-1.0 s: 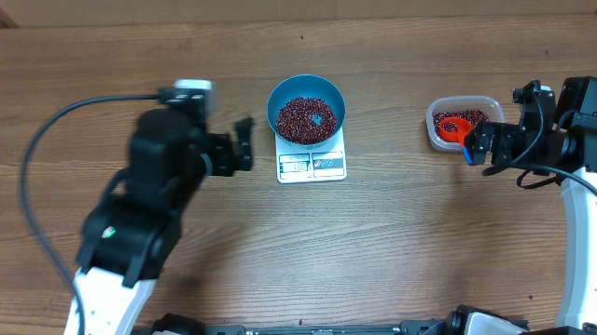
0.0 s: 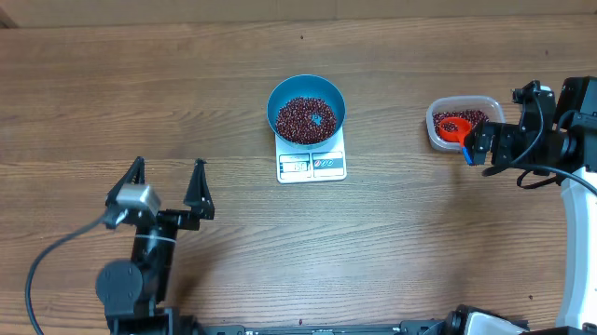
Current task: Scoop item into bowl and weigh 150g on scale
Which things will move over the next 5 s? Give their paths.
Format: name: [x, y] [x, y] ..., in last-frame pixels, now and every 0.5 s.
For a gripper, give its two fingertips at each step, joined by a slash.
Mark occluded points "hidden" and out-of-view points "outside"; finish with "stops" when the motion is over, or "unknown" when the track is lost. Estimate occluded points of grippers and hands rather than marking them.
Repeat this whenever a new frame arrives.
robot's left gripper: [143, 160]/[198, 163] [144, 179]/[198, 180] [152, 193]/[202, 190] [155, 198]/[203, 194] stops
robot's right gripper: [467, 142]/[516, 146] [467, 142]/[516, 146] [467, 142]/[516, 147] [467, 142]/[516, 146] [467, 142]/[516, 147] [467, 142]/[516, 147] [474, 119]/[525, 121] [448, 113]/[498, 109] [410, 174]/[456, 159] [411, 184]/[458, 171] [411, 195]/[460, 181]

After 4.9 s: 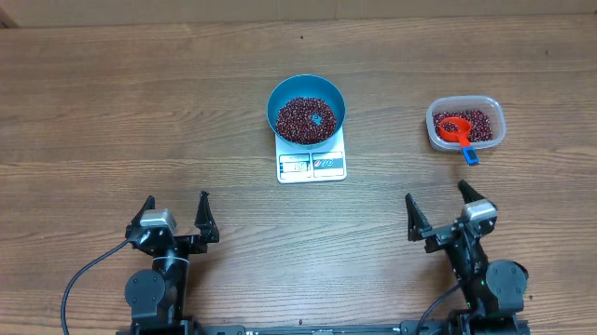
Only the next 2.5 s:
robot's right gripper: [410, 195]/[458, 181] [418, 192]/[469, 181] [423, 190]/[474, 182] stops

